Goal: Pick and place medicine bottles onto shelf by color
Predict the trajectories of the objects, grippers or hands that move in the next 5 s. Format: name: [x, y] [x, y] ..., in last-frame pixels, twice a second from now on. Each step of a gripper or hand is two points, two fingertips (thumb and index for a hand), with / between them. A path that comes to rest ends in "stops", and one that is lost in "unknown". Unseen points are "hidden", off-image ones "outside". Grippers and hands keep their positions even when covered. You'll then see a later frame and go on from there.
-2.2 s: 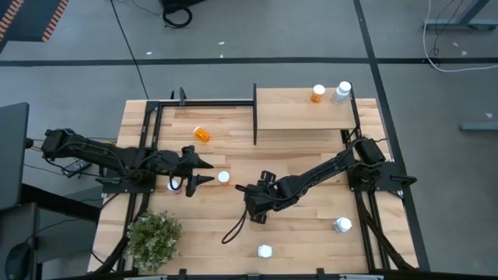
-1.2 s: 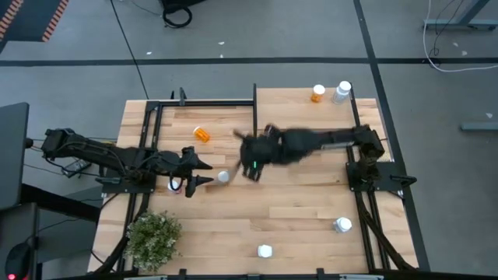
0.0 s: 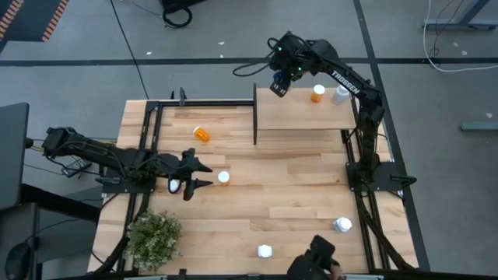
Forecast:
white jar with blue lid: [279, 81] [271, 84] [268, 88] [269, 90] [270, 92] [271, 93] [271, 93] hidden hidden [271, 93] [271, 93]
human hand: [326, 271]/[334, 263] [314, 263]/[321, 255] [309, 258]/[315, 250] [307, 256]/[314, 247] [304, 253]/[313, 244] [303, 251]/[311, 242] [303, 253]/[312, 245] outside outside outside outside
robot's left gripper: [213, 171]/[213, 183] [214, 162]/[216, 173] [215, 162]/[216, 173] [214, 162]/[216, 173] [214, 161]/[216, 173] [214, 159]/[216, 171] [214, 159]/[216, 171] [212, 158]/[215, 169] [212, 156]/[216, 167] [213, 156]/[218, 169] [216, 156]/[221, 170]
robot's right gripper: [277, 83]/[283, 75] [268, 92]/[273, 84] [266, 91]/[270, 83] [267, 92]/[269, 84] [269, 95]/[270, 86] [269, 96]/[270, 85] [267, 92]/[268, 79] [256, 98]/[258, 84] [248, 150]/[246, 134] [262, 181]/[262, 166] [261, 191]/[262, 176]

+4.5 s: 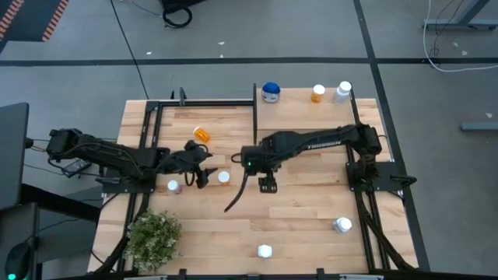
orange pill bottle with white cap: [224, 178] [224, 178] [224, 178] [224, 178] [224, 178] [224, 178] [224, 178] hidden hidden hidden [240, 170]
robot's left gripper: [213, 156]/[218, 169] [216, 156]/[221, 170] [227, 157]/[229, 173] [221, 162]/[226, 176] [219, 165]/[223, 178] [222, 166]/[226, 181] [222, 166]/[226, 183] [223, 171]/[225, 187] [223, 172]/[225, 184] [231, 173]/[233, 182] [241, 165]/[242, 174]
robot's right gripper: [262, 181]/[262, 166] [261, 191]/[262, 176] [275, 205]/[278, 190] [274, 196]/[282, 182] [273, 200]/[281, 186] [273, 197]/[281, 184] stops

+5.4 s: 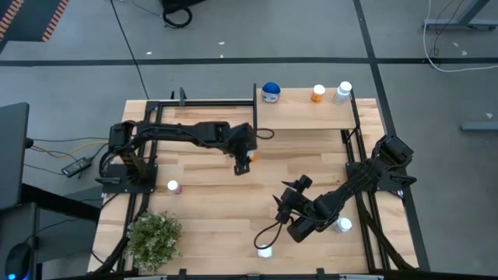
orange pill bottle with white cap: [251, 156] [258, 163] hidden hidden hidden hidden [264, 165] hidden hidden [264, 165] [264, 165]
robot's left gripper: [250, 152]/[252, 162] [264, 158]/[264, 168] [269, 160]/[269, 171] [268, 159]/[268, 170] [262, 155]/[262, 167] [251, 164]/[251, 175] [238, 151]/[240, 162] [233, 147]/[236, 157] [232, 143]/[235, 153] stops
robot's right gripper: [274, 195]/[282, 182] [281, 203]/[289, 190] [286, 209]/[294, 197] [285, 208]/[294, 195] [284, 203]/[293, 191] [283, 200]/[294, 185] [280, 188]/[289, 174] [262, 172]/[268, 156] [262, 172]/[266, 156] stops

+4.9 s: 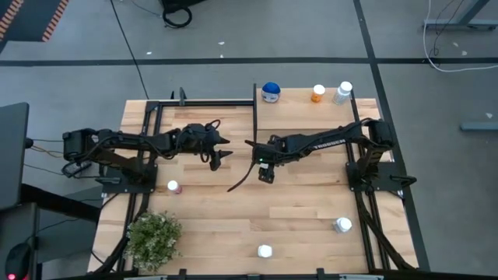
orange pill bottle with white cap: [264, 165] [264, 165] [264, 165] hidden hidden hidden hidden hidden [294, 89] [294, 93] [295, 95]
robot's left gripper: [230, 143]/[233, 152] [230, 143]/[233, 152] [230, 143]/[232, 152] [230, 144]/[232, 152] [229, 144]/[232, 153] [229, 145]/[231, 153] [229, 145]/[231, 153] [227, 148]/[229, 155] [229, 154]/[231, 161] stops
robot's right gripper: [261, 169]/[266, 153] [261, 170]/[266, 155] [260, 172]/[265, 158] [260, 171]/[265, 157] [263, 167]/[266, 156] [260, 163]/[263, 153] [261, 141]/[266, 131] [278, 111]/[287, 103] [291, 91]/[302, 86] stops

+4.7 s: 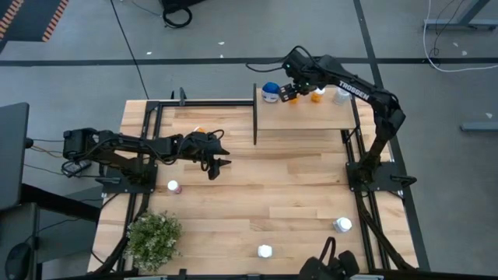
robot's left gripper: [230, 154]/[231, 162] [230, 154]/[231, 162] [230, 154]/[232, 161] [230, 154]/[232, 161] [231, 153]/[233, 160] [231, 153]/[233, 161] [231, 160]/[232, 167] [232, 165]/[233, 173] stops
robot's right gripper: [290, 94]/[300, 90] [291, 94]/[301, 90] [290, 94]/[302, 89] [289, 91]/[301, 86] [275, 107]/[287, 100] [273, 161]/[284, 150] [308, 208]/[320, 198] [334, 226]/[349, 219] [341, 230]/[355, 224] [340, 226]/[354, 220] [336, 228]/[348, 223]

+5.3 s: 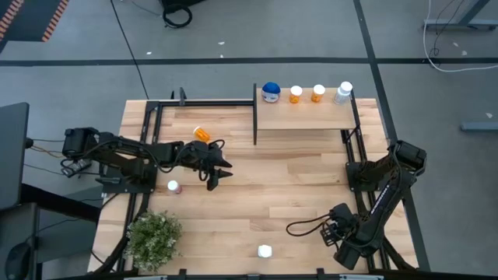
robot's left gripper: [232, 167]/[233, 175] [232, 167]/[233, 175] [231, 168]/[232, 175] [231, 168]/[231, 175] [231, 165]/[232, 172] [231, 165]/[232, 172] [232, 166]/[232, 173] [231, 167]/[232, 174] [231, 167]/[232, 174] [227, 153]/[230, 160] [217, 146]/[221, 157]
robot's right gripper: [336, 227]/[346, 223] [312, 216]/[321, 211] [283, 164]/[290, 157] [271, 130]/[276, 122] [273, 120]/[275, 111] [274, 119]/[275, 110] [273, 117]/[273, 108] [273, 119]/[274, 108] [272, 114]/[273, 104] [273, 124]/[275, 112] [266, 171]/[267, 158]

